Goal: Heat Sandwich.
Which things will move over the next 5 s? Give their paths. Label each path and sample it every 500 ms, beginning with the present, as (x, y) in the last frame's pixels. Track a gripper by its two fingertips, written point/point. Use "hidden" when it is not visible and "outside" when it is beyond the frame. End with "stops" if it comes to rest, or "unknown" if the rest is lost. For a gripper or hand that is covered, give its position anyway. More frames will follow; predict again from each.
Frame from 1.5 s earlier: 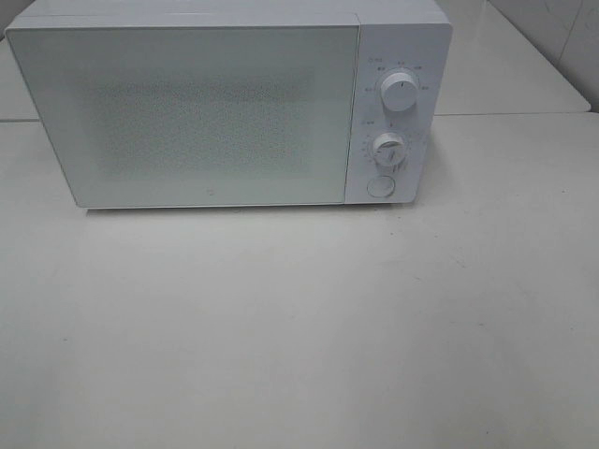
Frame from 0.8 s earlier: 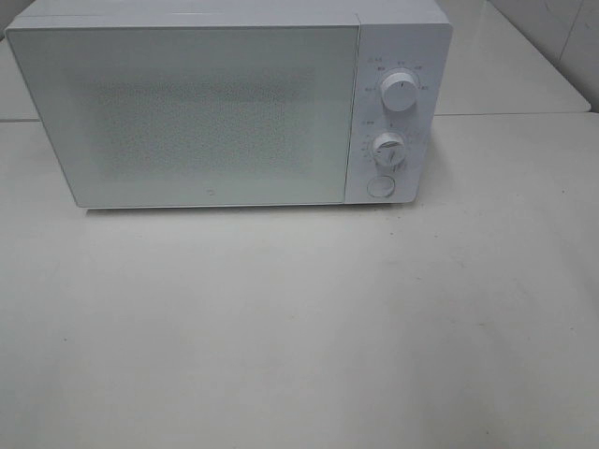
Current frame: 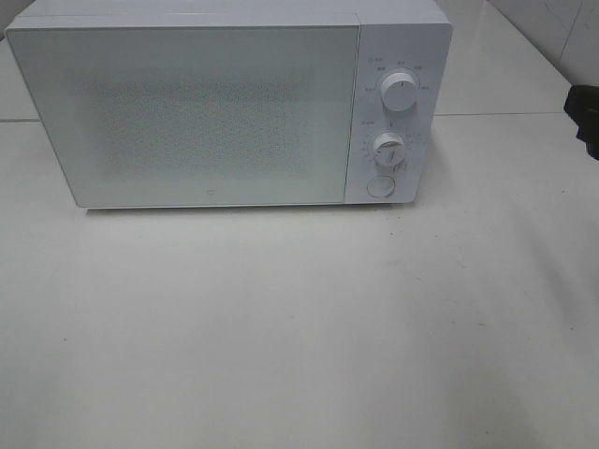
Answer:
black robot gripper: (578, 105)/(586, 105) (529, 144)/(538, 144) (481, 182)/(491, 182) (455, 183)/(464, 184) (429, 185)/(437, 187) (405, 188)/(412, 191) (412, 202)/(417, 207) (420, 217)/(422, 223) (425, 229)/(425, 236) (405, 208)/(405, 215) (385, 189)/(385, 194)

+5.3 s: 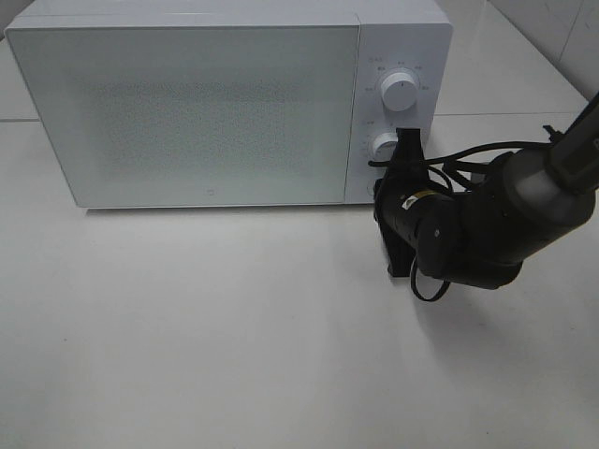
white microwave door: (195, 116) (195, 116) (195, 116) (168, 152) (139, 190) (105, 214) stops
black robot gripper: (383, 186)/(383, 192) (383, 185)/(383, 191) (381, 184)/(381, 190) (378, 184)/(378, 190) (376, 184)/(376, 190) (375, 184)/(375, 190) (378, 183)/(378, 188) (378, 192)/(379, 198) (376, 222)/(379, 228) (363, 249)/(368, 255) (368, 268)/(374, 275)

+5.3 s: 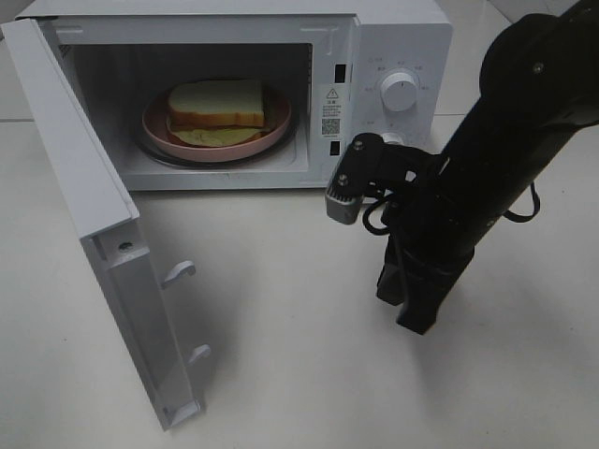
pink plate: (217, 123) (217, 123) (217, 123) (217, 123) (217, 123) (217, 123) (217, 123) (218, 122) (223, 122) (227, 122) (230, 123)
sandwich: (217, 112) (217, 112) (217, 112) (217, 112) (217, 112) (217, 112) (217, 112) (218, 112) (223, 113) (227, 113) (230, 115)
black robot gripper: (382, 294)/(390, 298) (406, 299)/(415, 280) (410, 305)/(417, 270) (368, 259)/(375, 223) (327, 213)/(333, 177) (296, 191)/(302, 155) (272, 185)/(277, 148) (253, 178)/(257, 143) (251, 170)/(254, 145) (249, 162)/(251, 148) (251, 161)/(252, 151)

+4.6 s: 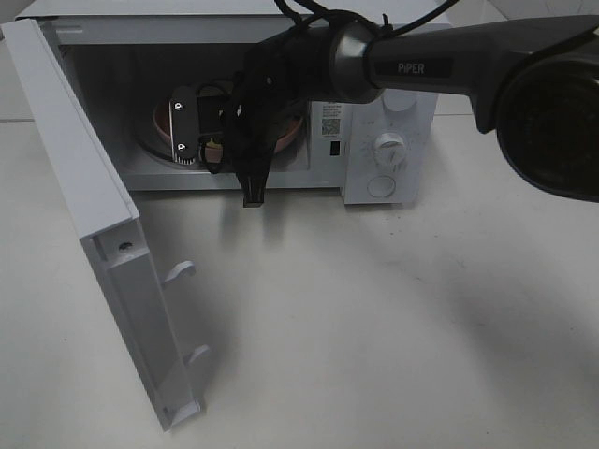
pink plate: (228, 122) (230, 124) (229, 131) (225, 141) (219, 150) (225, 154) (255, 158) (294, 165) (348, 186) (418, 213) (483, 235)
sandwich: (228, 113) (230, 115) (229, 123) (225, 132) (220, 140) (226, 146) (258, 149) (297, 155) (352, 175) (423, 200) (488, 222)
black robot gripper: (249, 161)/(250, 149) (252, 162)/(252, 151) (258, 167)/(257, 158) (261, 175)/(259, 166) (265, 182)/(262, 173) (282, 186)/(278, 177) (322, 195)/(318, 186) (371, 208)/(367, 199) (433, 236)/(429, 225) (506, 266)/(501, 255) (564, 290)/(559, 279)

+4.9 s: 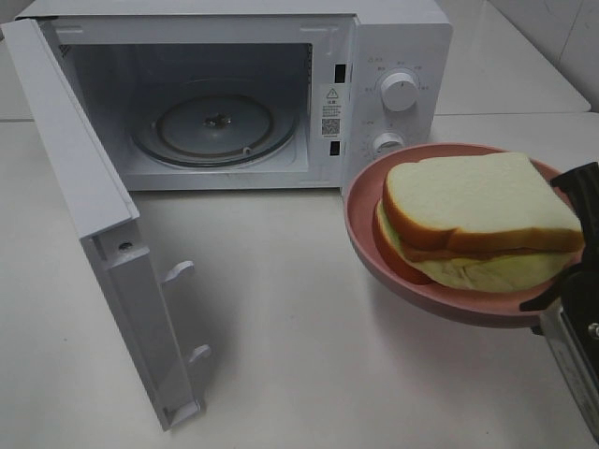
pink plate: (474, 234) (522, 238) (570, 242) (597, 247) (597, 240) (597, 232) (597, 232) (597, 249) (597, 273) (597, 280) (597, 281)
sandwich: (479, 221) (525, 225) (571, 229) hidden hidden (597, 219) (597, 221) (597, 239) (597, 264) (597, 271) (597, 271)
black robot gripper: (564, 290)/(559, 279) outside outside (597, 285)/(597, 276) (582, 268)/(586, 259) (563, 250)/(570, 242) (555, 247)/(563, 239) (551, 265)/(558, 257) (547, 295)/(555, 286) (549, 305)/(559, 295) (533, 315)/(564, 296)

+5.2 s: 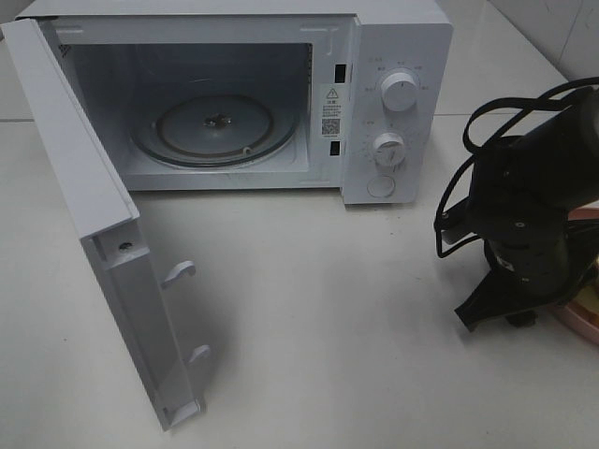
black robot gripper: (522, 321)/(567, 296) (511, 304)/(559, 280) (535, 286)/(569, 277) outside outside outside outside outside outside outside outside

